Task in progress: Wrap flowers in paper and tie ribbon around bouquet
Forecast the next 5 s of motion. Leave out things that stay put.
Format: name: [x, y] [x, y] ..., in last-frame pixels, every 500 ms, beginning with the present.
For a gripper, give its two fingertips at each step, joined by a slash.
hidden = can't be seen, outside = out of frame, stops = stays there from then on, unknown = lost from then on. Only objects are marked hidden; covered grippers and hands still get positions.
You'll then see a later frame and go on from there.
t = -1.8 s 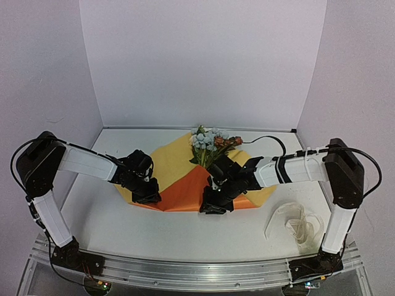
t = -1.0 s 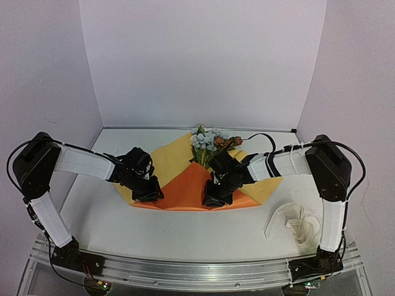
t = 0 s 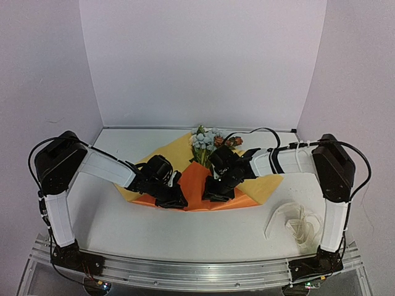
left gripper: [184, 207]/[188, 205] [183, 207]/[187, 205] [182, 207]/[185, 205] [181, 207]/[184, 205] [181, 207]/[184, 205] [176, 207]/[179, 205] [158, 207]/[160, 205] [154, 207]/[156, 204] [159, 205]/[161, 203] [163, 204]/[165, 202] [165, 203]/[167, 201]
right gripper: [202, 199]/[210, 201] [201, 204]/[205, 205] [210, 206]/[213, 208] [215, 205]/[218, 207] [219, 202]/[222, 204] [228, 203]/[231, 206] [231, 204]/[235, 207] [233, 204]/[236, 206] [235, 204]/[238, 206] [237, 204]/[239, 206] [250, 202]/[253, 206]

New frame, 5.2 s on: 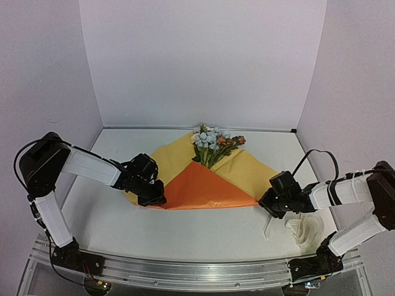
left gripper: [165, 203]/[167, 201] [165, 203]/[167, 201] [164, 204]/[166, 201] [162, 204]/[164, 202] [160, 205]/[162, 203] [160, 206]/[162, 203] [160, 206]/[162, 204] [159, 206]/[161, 204] [160, 203]/[163, 201] [190, 198]/[194, 196] [213, 199]/[217, 197]
right gripper: [258, 202]/[260, 205] [256, 201]/[259, 205] [255, 202]/[258, 206] [256, 205]/[258, 209] [256, 207]/[259, 211] [258, 211]/[260, 215] [249, 205]/[251, 209] stops

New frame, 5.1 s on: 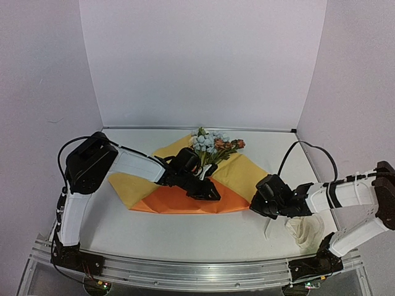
orange and yellow wrapping paper: [194, 180] [193, 179] [185, 176] [184, 176] [186, 177] [188, 177] [187, 180] [184, 183] [182, 184] stops
blue and red flower bunch: [211, 149] [214, 149] [217, 149] [217, 150] [217, 150] [218, 150] [219, 152] stops
left gripper: [217, 200]/[220, 198] [222, 198]/[225, 196] [222, 198]/[225, 196] [212, 197]/[216, 195] [196, 200]/[199, 197] [180, 202]/[183, 199] [181, 199]/[186, 195] [179, 180]/[187, 174] [192, 180]/[200, 170] [198, 182]/[203, 174] [199, 181]/[202, 176]
right gripper: [249, 207]/[252, 210] [249, 207]/[251, 209] [236, 190]/[238, 195] [230, 188]/[231, 193] [235, 187]/[236, 192] [240, 186]/[242, 190] [226, 186]/[228, 189] [210, 189]/[212, 191] [206, 190]/[208, 193] [206, 191]/[208, 193] [207, 192]/[213, 195]

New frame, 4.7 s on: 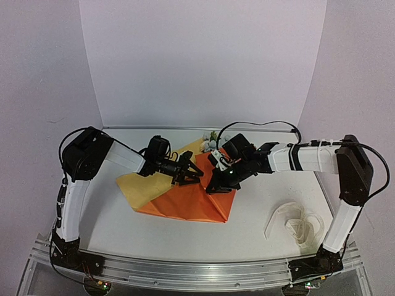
orange and yellow wrapping paper: [181, 185] [181, 185] [181, 186] [176, 187] [166, 192] [161, 195] [161, 195] [165, 195] [170, 195] [172, 192] [173, 192]
blue and red flower bunch: [219, 154] [219, 154] [219, 154] [215, 156] [206, 159] [201, 161] [200, 161] [203, 161] [207, 161] stops
left gripper: [200, 181]/[204, 175] [198, 181]/[201, 176] [196, 181]/[198, 178] [187, 186]/[189, 184] [177, 194]/[179, 192] [172, 198]/[174, 196] [172, 198]/[174, 195] [174, 196]/[176, 194] [178, 195]/[180, 192] [182, 193]/[183, 191] [182, 192]/[184, 190]
right gripper: [206, 191]/[208, 193] [207, 194]/[216, 196] [209, 197]/[223, 198] [218, 199]/[232, 201] [219, 195]/[235, 199] [213, 185]/[225, 192] [212, 182]/[218, 186] [218, 182]/[221, 185] [224, 181]/[227, 184] [224, 178]/[229, 181] [212, 197]/[217, 200]

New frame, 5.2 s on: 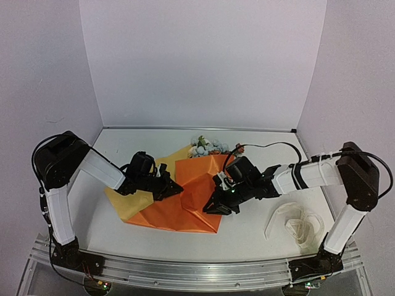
left gripper: [181, 192]/[183, 189] [177, 194]/[181, 190] [179, 191]/[184, 187] [184, 199]/[188, 196] [185, 218]/[188, 215] [185, 218]/[188, 215] [185, 218]/[188, 215] [186, 216]/[188, 214] [187, 210]/[190, 209] [185, 200]/[189, 198] [162, 204]/[167, 200]
right gripper: [203, 210]/[207, 213] [205, 222]/[208, 225] [204, 226]/[207, 228] [204, 224]/[207, 227] [205, 221]/[208, 224] [211, 207]/[214, 210] [217, 187]/[220, 190] [228, 165]/[231, 168] [228, 160]/[232, 164] [218, 177]/[223, 180] [203, 194]/[209, 196]

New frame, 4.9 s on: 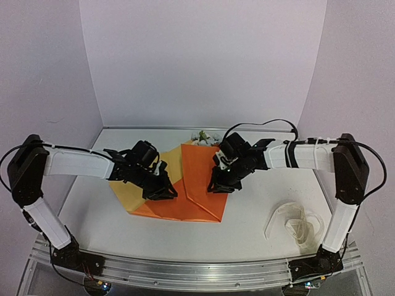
orange and yellow wrapping paper: [176, 186] [176, 186] [177, 186] [177, 185] [181, 184] [187, 181] [194, 178] [197, 176] [198, 175] [200, 175] [202, 178]
left gripper: [173, 198]/[178, 195] [137, 218]/[143, 212] [137, 218]/[142, 212] [138, 215]/[141, 211] [144, 210]/[146, 207] [158, 201]/[160, 199] [172, 193]/[174, 191] [177, 191]/[179, 188] [182, 188]/[184, 185] [197, 188]/[199, 185] [202, 191]/[204, 188]
right gripper: [207, 191]/[213, 192] [194, 202]/[199, 204] [190, 202]/[195, 204] [186, 204]/[191, 206] [184, 204]/[189, 206] [182, 203]/[187, 205] [181, 202]/[186, 204] [186, 196]/[191, 198] [201, 197]/[205, 199] [202, 199]/[207, 201] [209, 184]/[217, 190]

